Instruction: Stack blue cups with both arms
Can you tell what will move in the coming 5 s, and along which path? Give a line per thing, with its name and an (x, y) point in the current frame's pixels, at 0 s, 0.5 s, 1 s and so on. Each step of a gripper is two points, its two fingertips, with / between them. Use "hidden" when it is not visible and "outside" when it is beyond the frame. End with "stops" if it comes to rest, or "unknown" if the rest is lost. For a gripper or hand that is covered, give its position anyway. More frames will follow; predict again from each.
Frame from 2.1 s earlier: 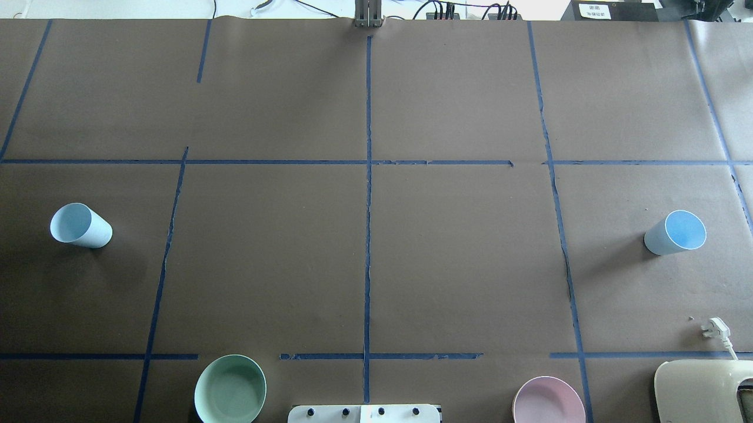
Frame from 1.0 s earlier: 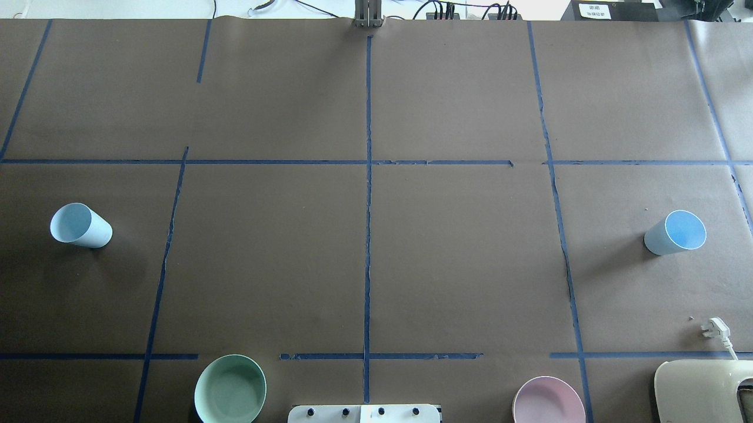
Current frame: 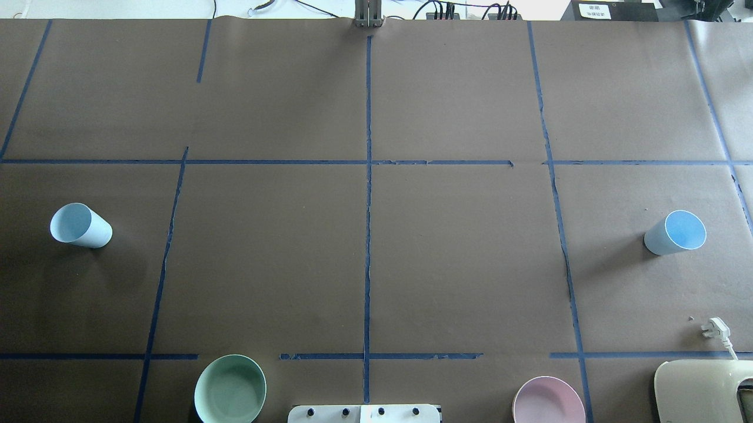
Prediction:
pale blue cup: (81, 226) (81, 226) (81, 226) (81, 226) (90, 224) (206, 200) (285, 196) (338, 203) (366, 207) stops
robot's left gripper: outside (5, 209)/(49, 210) (35, 219)/(79, 219) (39, 227)/(80, 228) (66, 232)/(79, 231) (185, 197)/(186, 197) (314, 209)/(316, 209) (342, 211)/(344, 210) (350, 215)/(352, 215) (344, 215)/(367, 212) (317, 190)/(361, 183)
robot's right gripper: outside outside outside outside outside outside outside outside outside outside (735, 194)/outside

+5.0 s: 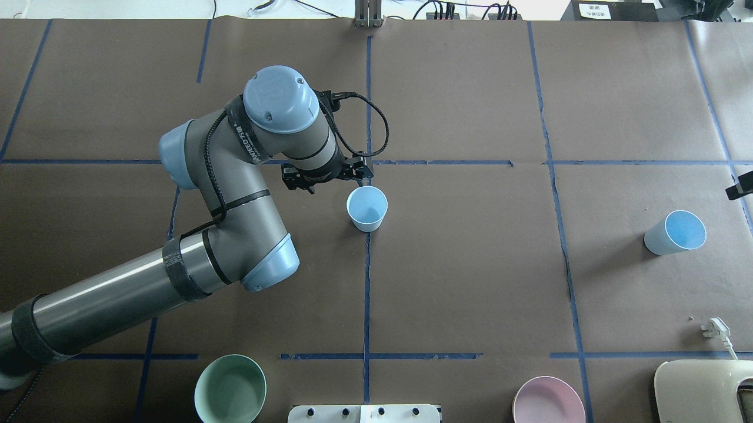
blue cup: (675, 233) (675, 233) (675, 233) (675, 233) (672, 232) (623, 200) (527, 165) (413, 162) (378, 171) (369, 185) (365, 195)
robot's left gripper: (317, 190)/(361, 183) (310, 186)/(354, 179) (310, 185)/(355, 178) (309, 185)/(354, 177) (303, 186)/(348, 179) (276, 179)/(321, 170) (244, 175)/(290, 166) (237, 175)/(282, 167) stops
robot's right gripper: (733, 195)/outside (705, 216)/(745, 216) (693, 229)/(734, 227) (682, 239)/(722, 235) (674, 238)/(697, 236) (652, 211)/(653, 211) (532, 157)/(534, 157) (422, 162)/(423, 162) (387, 180)/(388, 180) (382, 195)/(383, 196) (382, 191)/(387, 192)

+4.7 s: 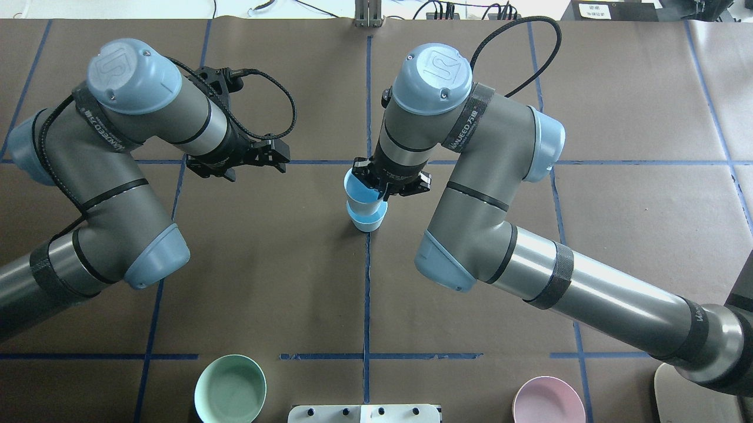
robot's left gripper: (237, 176)/(282, 168) (227, 175)/(273, 169) (138, 153)/(183, 159) outside/(38, 123) outside outside outside outside outside outside outside
robot's right gripper: (382, 195)/(384, 195) (384, 185)/(409, 191) (519, 151)/(567, 155) (685, 124)/(728, 117) outside outside outside outside outside outside outside

